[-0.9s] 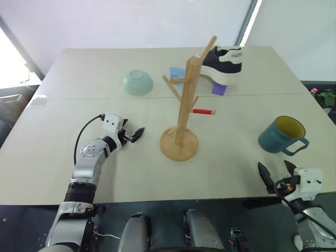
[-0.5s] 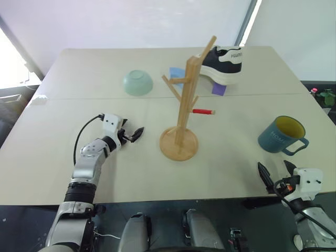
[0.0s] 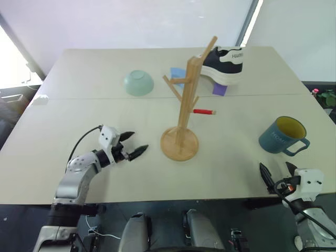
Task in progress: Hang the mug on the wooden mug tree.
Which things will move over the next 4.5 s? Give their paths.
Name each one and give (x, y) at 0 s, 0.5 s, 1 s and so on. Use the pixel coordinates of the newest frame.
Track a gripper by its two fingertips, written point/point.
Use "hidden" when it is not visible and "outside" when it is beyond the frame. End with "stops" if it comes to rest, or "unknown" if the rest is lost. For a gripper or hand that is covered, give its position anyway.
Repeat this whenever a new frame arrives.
teal mug with yellow interior: (282, 135) (282, 135) (282, 135) (284, 135) (246, 144) (224, 141) (208, 134) (197, 130) stops
left gripper: (135, 132)/(149, 145) (170, 154)/(176, 180) (171, 157)/(177, 183) (171, 156)/(177, 182) (164, 152)/(170, 177) (159, 141)/(166, 166) (155, 128)/(162, 153) (154, 120)/(162, 144) (151, 115)/(161, 138) (144, 111)/(157, 128)
right gripper: (260, 163)/(286, 162) (289, 154)/(319, 159) (292, 147)/(317, 154) (294, 146)/(307, 145) (261, 141)/(266, 137) (238, 129)/(242, 125) (220, 117)/(224, 112) (209, 112)/(212, 107) (211, 114)/(222, 100) (224, 114)/(242, 97)

